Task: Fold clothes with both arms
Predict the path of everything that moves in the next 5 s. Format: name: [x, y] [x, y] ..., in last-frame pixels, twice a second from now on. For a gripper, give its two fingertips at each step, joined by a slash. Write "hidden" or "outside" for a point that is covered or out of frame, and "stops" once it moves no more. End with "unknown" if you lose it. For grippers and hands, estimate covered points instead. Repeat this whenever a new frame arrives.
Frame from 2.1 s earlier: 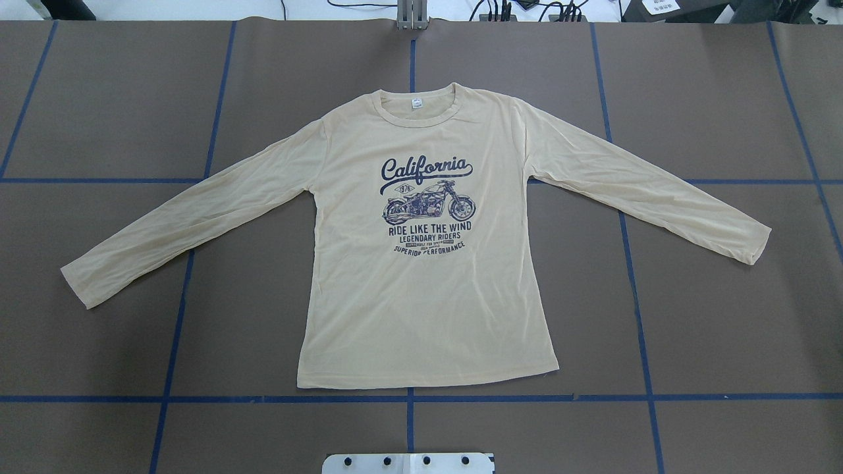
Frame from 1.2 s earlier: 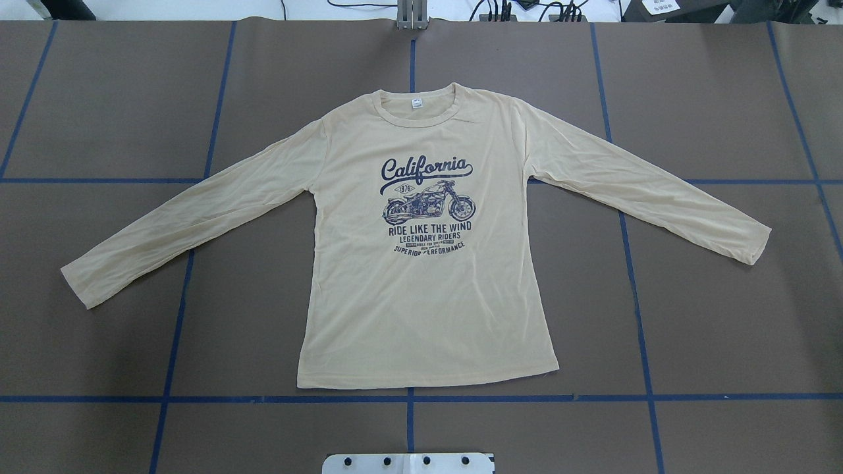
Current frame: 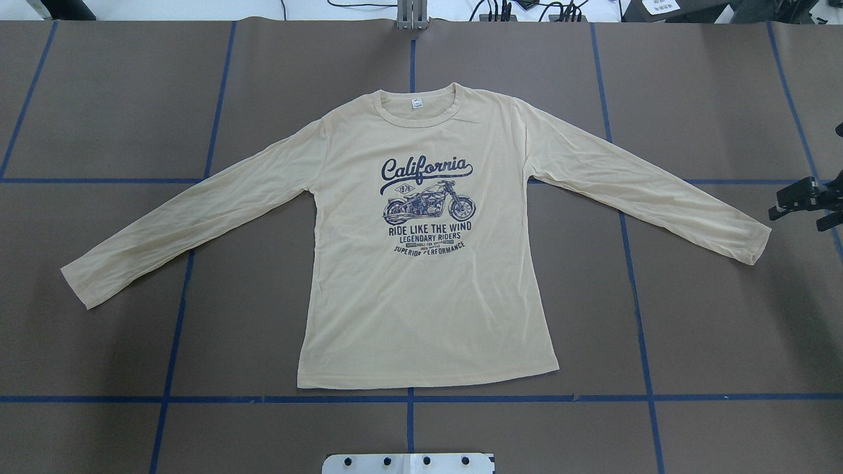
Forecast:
cream long-sleeve shirt: [415, 233] [415, 233] [415, 233] [415, 233] [415, 233] [415, 233] [411, 233] [402, 233] [395, 234] [390, 236] [388, 237]
robot's right gripper: [771, 217]/[815, 227] [743, 228]/[785, 242] [740, 229]/[781, 242] [742, 230]/[780, 242] [751, 235]/[763, 239] [752, 229]/[753, 229] [710, 194]/[711, 195] [591, 136]/[591, 137] [478, 114]/[479, 115] [365, 118]/[366, 118] [312, 150]/[313, 150]

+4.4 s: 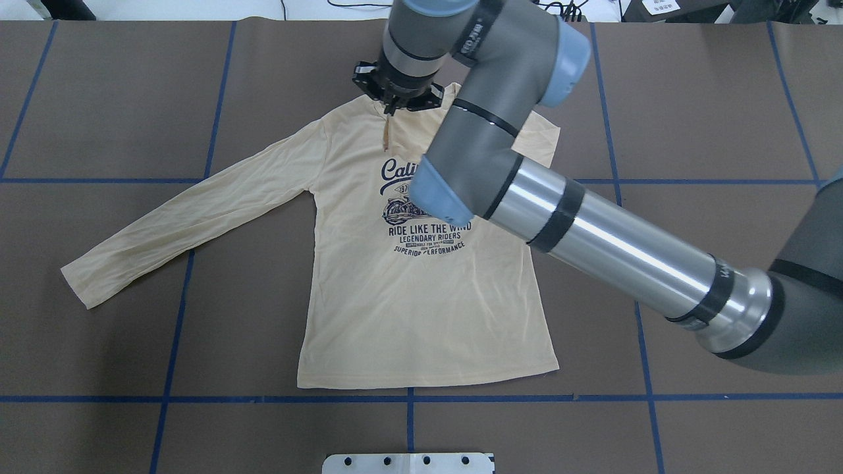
robot's left gripper: outside outside outside outside outside/[6, 203] [10, 254]/[45, 261] [31, 274]/[60, 281] [45, 276]/[70, 282] [60, 263]/[85, 269] [60, 265]/[82, 271] [61, 268]/[79, 273]
robot's right gripper: [388, 112]/[389, 113] [321, 144]/[322, 144] [295, 162]/[306, 164] [261, 153]/[312, 163] [340, 176]/[391, 189] [423, 190]/[473, 204] [482, 201]/[531, 215] [503, 207]/[553, 222] stops

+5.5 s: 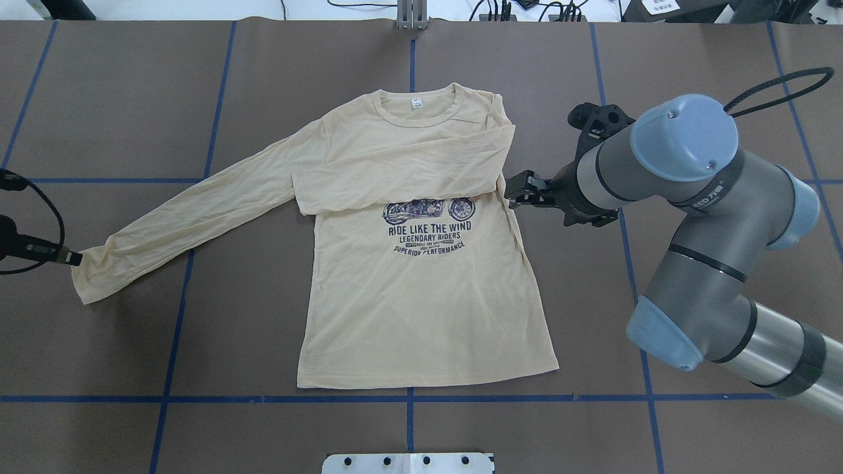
cream long-sleeve shirt: [387, 238] [396, 237] [410, 238] [415, 241] stops
robot's left gripper: [80, 260]/[80, 260] [189, 181]/[189, 181] [346, 134]/[346, 134] [450, 100]/[450, 100] [495, 98]/[495, 98] [508, 100]/[510, 99] [495, 107]/[532, 85] [442, 128]/[490, 98] [395, 139]/[442, 109] [383, 142]/[431, 110] [380, 136]/[428, 103]
robot's right gripper: [514, 204]/[564, 219] [584, 198]/[635, 209] [663, 188]/[715, 191] [696, 180]/[749, 181] [698, 179]/[751, 180] [698, 180]/[751, 180] [687, 180]/[738, 184] [616, 200]/[658, 223] [551, 263]/[586, 298] [529, 333]/[562, 368] [535, 341]/[566, 373]

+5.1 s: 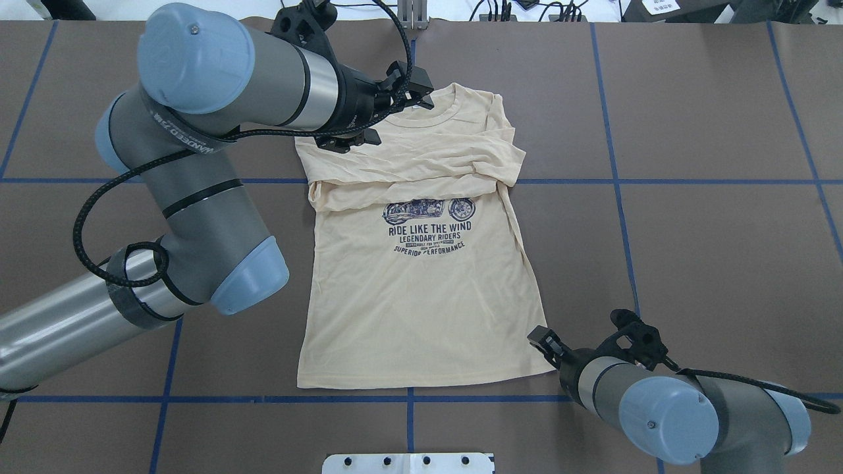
cream long-sleeve shirt: [420, 242] [420, 242] [420, 242] [420, 242] [424, 247] [428, 253] stops
robot's left gripper: [380, 136]/[428, 103] [375, 138]/[423, 106] [365, 145]/[412, 113] [359, 150]/[405, 119] [328, 224]/[373, 200] [292, 322]/[336, 296] [287, 380]/[327, 357] [296, 410]/[332, 390] [303, 419]/[335, 401] [305, 413]/[336, 395] [307, 403]/[337, 386]
robot's right gripper: [536, 341]/[566, 373] [537, 344]/[568, 375] [539, 351]/[559, 371] [549, 358]/[549, 358] [565, 368]/[565, 368] [576, 394]/[576, 394] [576, 398]/[577, 398] [579, 396]/[579, 397] stops

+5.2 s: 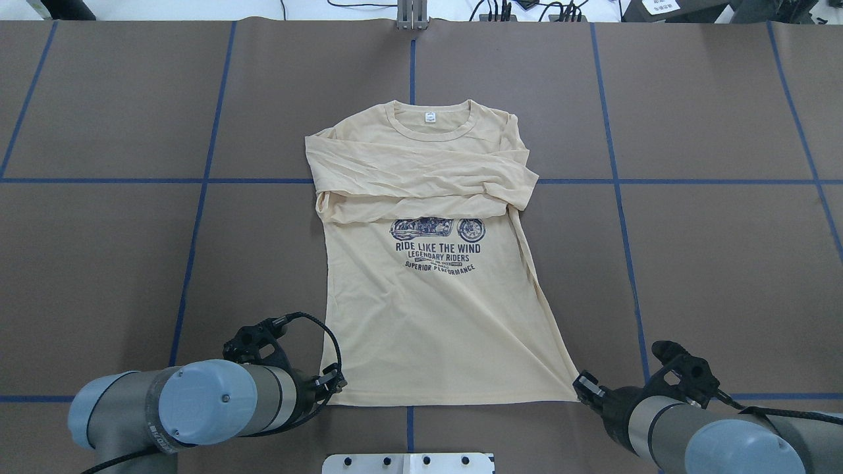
cream long-sleeve shirt: [431, 257] [431, 257] [431, 257] [428, 266] [426, 271] [425, 262] [424, 254] [425, 237] [425, 221] [422, 216] [419, 213]
robot's left gripper: [309, 402]/[338, 385] [314, 400]/[336, 387] [325, 391]/[325, 391] [322, 395]/[322, 395] [307, 411]/[307, 411] [291, 434]/[291, 434] [297, 384]/[297, 384] [301, 293]/[301, 293] [293, 242]/[293, 242] [300, 184]/[300, 184] [296, 161]/[296, 161]
robot's right gripper: [583, 394]/[584, 394] [584, 394]/[584, 395] [583, 394]/[583, 395] [579, 389]/[579, 390] [571, 412]/[572, 412] [569, 440]/[569, 441] [565, 376]/[565, 376] [567, 251]/[567, 252] [579, 184]/[580, 185] [544, 148]/[544, 149] [528, 137]/[528, 137]

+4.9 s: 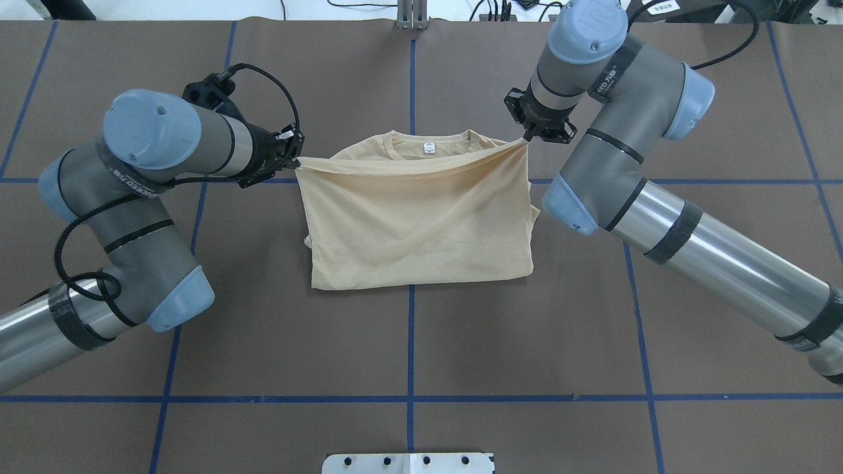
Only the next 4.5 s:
robot's left gripper: [295, 163]/[296, 163] [300, 160]/[300, 160] [297, 157]/[298, 156] [289, 157]/[299, 149] [292, 146]/[305, 135] [295, 135]/[308, 124] [291, 134]/[303, 123] [284, 135]/[297, 123] [277, 134]/[290, 123] [274, 136]/[286, 125]
robot's right gripper: [529, 138]/[529, 138] [529, 142]/[529, 143] [530, 142]/[530, 142] [515, 133]/[528, 140] [510, 124]/[537, 140] [535, 147]/[564, 166] [512, 212]/[540, 235] [513, 239]/[538, 263] [517, 248]/[533, 263] [525, 256]/[526, 257]

